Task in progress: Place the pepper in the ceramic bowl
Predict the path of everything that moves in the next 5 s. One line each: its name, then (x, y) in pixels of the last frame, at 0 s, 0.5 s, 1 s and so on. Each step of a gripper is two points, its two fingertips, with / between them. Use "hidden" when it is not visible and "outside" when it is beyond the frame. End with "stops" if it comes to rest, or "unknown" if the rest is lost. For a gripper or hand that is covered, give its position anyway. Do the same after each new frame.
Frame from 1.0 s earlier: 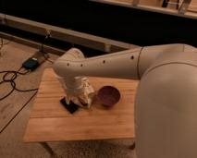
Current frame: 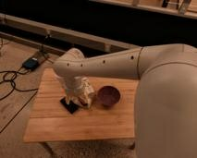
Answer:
robot's right gripper: (68, 104)/(88, 102) (68, 104)/(88, 102) (68, 104)/(88, 102) (69, 105)/(87, 101) (70, 105)/(87, 99) (75, 105)/(91, 99) (75, 105)/(90, 99) (75, 105)/(89, 99) (74, 105)/(88, 99) (79, 103)/(83, 102) (80, 98)/(81, 98)

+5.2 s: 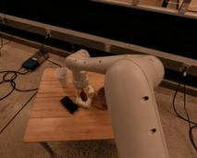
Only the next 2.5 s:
dark red pepper: (83, 96) (93, 94) (102, 96) (108, 97) stops
robot's right gripper: (82, 97)/(83, 96) (92, 95)/(93, 95) (101, 97)/(102, 97) (105, 98)/(110, 98) (100, 98)/(118, 99) (99, 97)/(119, 98)

